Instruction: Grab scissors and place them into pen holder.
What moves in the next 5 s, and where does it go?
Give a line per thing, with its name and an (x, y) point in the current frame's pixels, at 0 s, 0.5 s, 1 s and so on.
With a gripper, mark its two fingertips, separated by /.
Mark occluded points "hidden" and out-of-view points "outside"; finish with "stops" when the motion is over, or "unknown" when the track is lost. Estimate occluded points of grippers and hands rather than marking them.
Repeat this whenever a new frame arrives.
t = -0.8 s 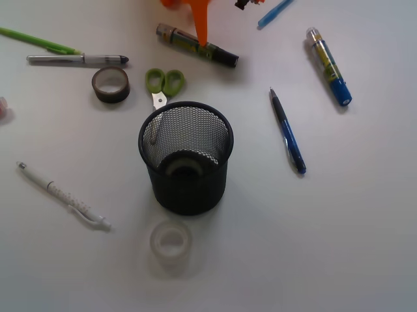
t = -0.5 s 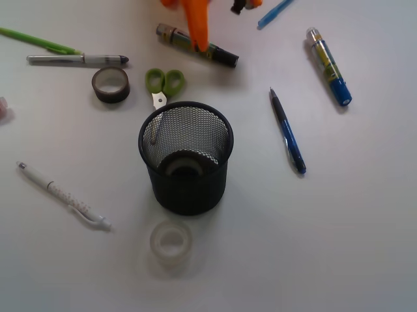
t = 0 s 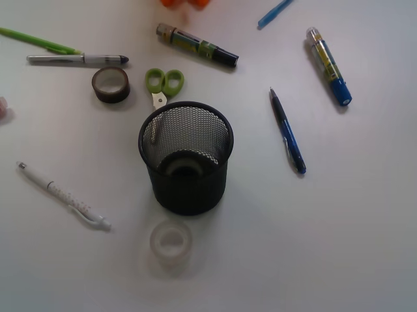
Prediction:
green-handled scissors: (162, 99) (162, 99) (162, 99) (162, 99) (162, 99) (163, 101) (168, 105) (159, 100) (129, 53) (190, 25) (158, 45)
orange gripper: outside (141, 18)/(179, 16) (150, 45)/(178, 47) (153, 63)/(177, 66) (153, 74)/(176, 76) (154, 82)/(175, 83) (157, 86)/(176, 87) (148, 81)/(164, 82) (112, 39)/(128, 41) (155, 13)/(169, 17) (122, 28)/(135, 33)

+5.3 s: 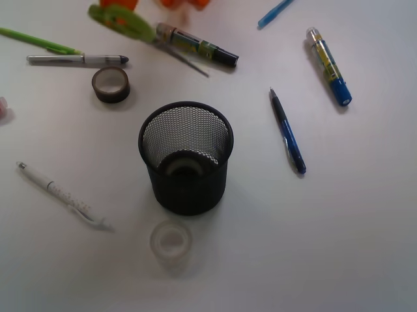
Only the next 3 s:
green-handled scissors: (142, 34) (155, 92) (185, 166) (200, 154) stops
orange gripper: (109, 18)/(121, 21) (127, 83)/(140, 86) (117, 90)/(155, 98) outside outside outside (185, 45)/(187, 47)

